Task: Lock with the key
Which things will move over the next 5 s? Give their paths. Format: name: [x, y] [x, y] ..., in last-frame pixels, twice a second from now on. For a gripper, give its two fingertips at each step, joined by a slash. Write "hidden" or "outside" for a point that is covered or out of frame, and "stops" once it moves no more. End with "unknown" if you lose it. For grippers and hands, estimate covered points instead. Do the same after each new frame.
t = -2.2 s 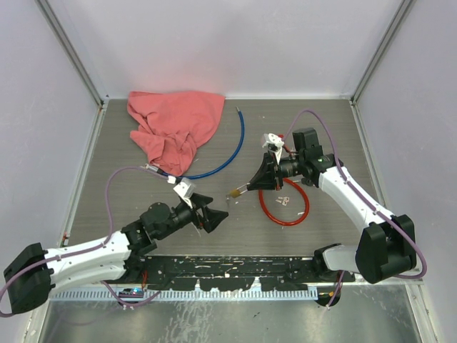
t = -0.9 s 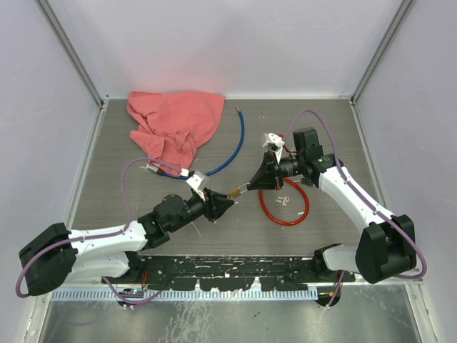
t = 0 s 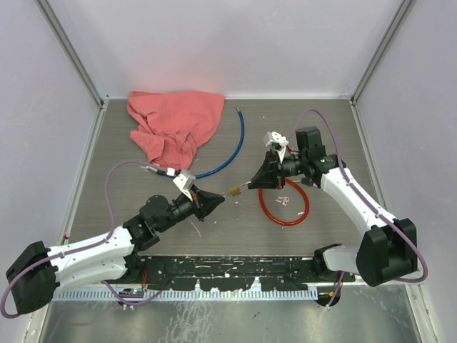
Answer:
brass padlock: [238, 190] [246, 183] [246, 183] [246, 184] [244, 186] [244, 186] [244, 187] [243, 188] [243, 188] [244, 183] [245, 176]
small silver padlock keys: [224, 194] [236, 187] [234, 189] [235, 190] [234, 191] [234, 191] [234, 191] [232, 193] [228, 196] stops
robot's left gripper: [222, 195]/[222, 196] [217, 200]/[218, 200] [216, 191]/[229, 209] [225, 176]/[233, 189] [228, 182]/[232, 190] [231, 186]/[233, 190] [233, 188]/[235, 191] [234, 190]/[234, 190] [223, 195]/[223, 196] [220, 198]/[220, 199] [226, 191]/[226, 191]
robot's right gripper: [249, 185]/[249, 184] [256, 179]/[256, 178] [257, 178]/[257, 178] [257, 179]/[257, 178] [255, 181]/[254, 181] [254, 182]/[254, 182] [253, 182]/[253, 182] [253, 183]/[253, 182] [253, 183]/[253, 183] [253, 180]/[253, 180] [254, 173]/[254, 173]

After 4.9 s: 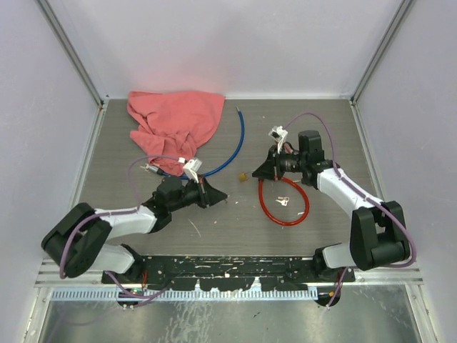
small silver padlock keys: [226, 199] [228, 193] [231, 188] [233, 182] stops
blue cable lock: [211, 159] [211, 159] [211, 159] [211, 159] [211, 159] [211, 159] [211, 159] [211, 159] [211, 159] [199, 170] [199, 176]
robot's left gripper: [225, 194]/[225, 194] [233, 178]/[233, 178] [230, 180]/[233, 179] [214, 177]/[225, 176] [198, 174]/[219, 176] [199, 163]/[221, 172] [204, 162]/[219, 173] [208, 171]/[213, 174] [209, 172]/[213, 175] [205, 179]/[206, 180] [206, 178]/[207, 178]
robot's right gripper: [254, 173]/[254, 173] [255, 170]/[256, 170] [247, 177]/[250, 178] [248, 172]/[257, 169] [253, 169]/[261, 162] [256, 167]/[262, 157] [256, 168]/[261, 159] [256, 169]/[261, 159] [256, 169]/[261, 159] [255, 169]/[260, 159] [253, 172]/[258, 162]

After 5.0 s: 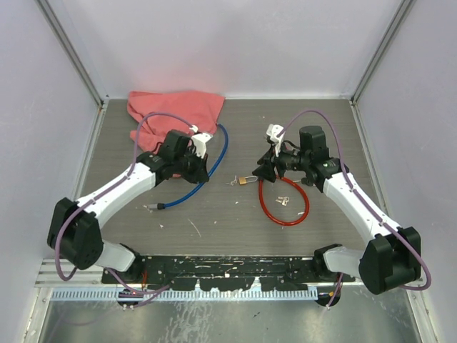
blue cable lock: [199, 177] [204, 178] [206, 177] [210, 163] [216, 158] [221, 155] [218, 163] [216, 164] [224, 167] [227, 169] [226, 170]
robot's left gripper: [206, 178]/[207, 178] [211, 176]/[212, 177] [211, 169]/[212, 169] [209, 155]/[210, 155] [220, 154]/[221, 154] [225, 152]/[225, 152] [219, 152]/[221, 152] [192, 159]/[203, 162] [191, 159]/[208, 185] [212, 153]/[217, 190] [238, 163]/[233, 194]
robot's right gripper: [253, 172]/[258, 163] [251, 184]/[253, 171] [247, 192]/[247, 178] [233, 199]/[235, 184] [226, 204]/[227, 186] [224, 205]/[224, 196] [223, 203]/[223, 200] [226, 197]/[225, 195] [236, 197]/[235, 194] [239, 200]/[238, 197] [239, 201]/[238, 198]

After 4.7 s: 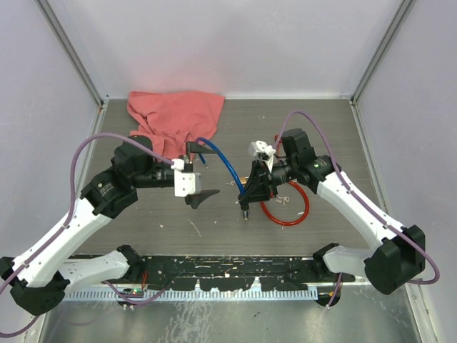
blue cable lock: [227, 170] [223, 171] [221, 177] [222, 185] [222, 187] [223, 190] [227, 187] [231, 177] [234, 170] [234, 180] [234, 180]
robot's left gripper: [221, 155]/[221, 191] [243, 170]/[235, 192] [235, 176]/[234, 178] [219, 176]/[219, 178] [202, 182]/[203, 185] [207, 174]/[209, 176] [215, 164]/[217, 166] [227, 155]/[229, 156] [217, 144]/[220, 147] [210, 135]/[213, 137] [214, 137]/[215, 138]
robot's right gripper: [239, 201]/[238, 198] [238, 201]/[237, 199] [238, 202]/[237, 199] [252, 190]/[248, 178] [259, 174]/[258, 161] [245, 190]/[245, 173] [221, 205]/[216, 184] [210, 204]/[209, 198] [214, 188]/[214, 184] [221, 194]/[222, 190] [223, 196]/[223, 193]

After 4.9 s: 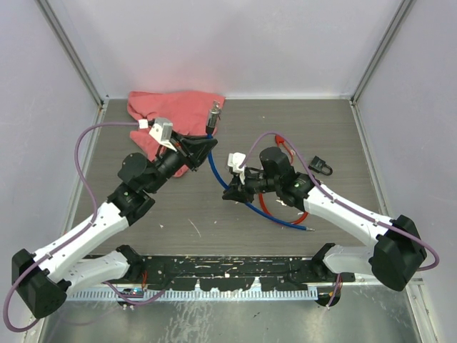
blue cable lock: [236, 180] [226, 185] [215, 202] [216, 208] [216, 210] stops
robot's left gripper: [213, 137]/[215, 138] [209, 145]/[210, 146] [199, 173]/[200, 175] [202, 181]/[202, 182] [202, 183]/[203, 184] [201, 186]/[202, 188] stops
robot's right gripper: [223, 196]/[223, 193] [233, 188]/[234, 174] [247, 171]/[247, 159] [234, 168]/[235, 164] [229, 176]/[229, 176] [227, 181]/[227, 181] [233, 165]/[235, 167] [249, 186]/[244, 163] [237, 187]/[232, 175] [232, 188]/[229, 181] [230, 185]/[228, 180]

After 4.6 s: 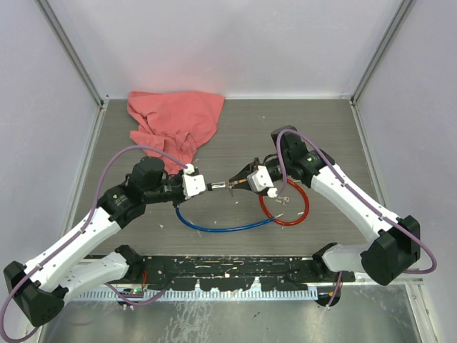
blue cable lock: [216, 212] [215, 212] [215, 212] [214, 212] [211, 217] [216, 223] stops
robot's left gripper: [202, 189]/[203, 191] [202, 190]/[202, 191] [201, 190]/[202, 192] [198, 190]/[199, 191] [193, 196]/[194, 198] [199, 202]/[201, 203] [195, 197]/[197, 198] stops
robot's right gripper: [231, 186]/[229, 181] [230, 186]/[228, 181] [238, 190]/[234, 173] [256, 196]/[257, 182] [263, 197]/[267, 189] [254, 203]/[259, 200] [253, 195]/[260, 192] [257, 208]/[264, 206] [257, 208]/[264, 207] [255, 212]/[262, 211] [251, 215]/[256, 214]

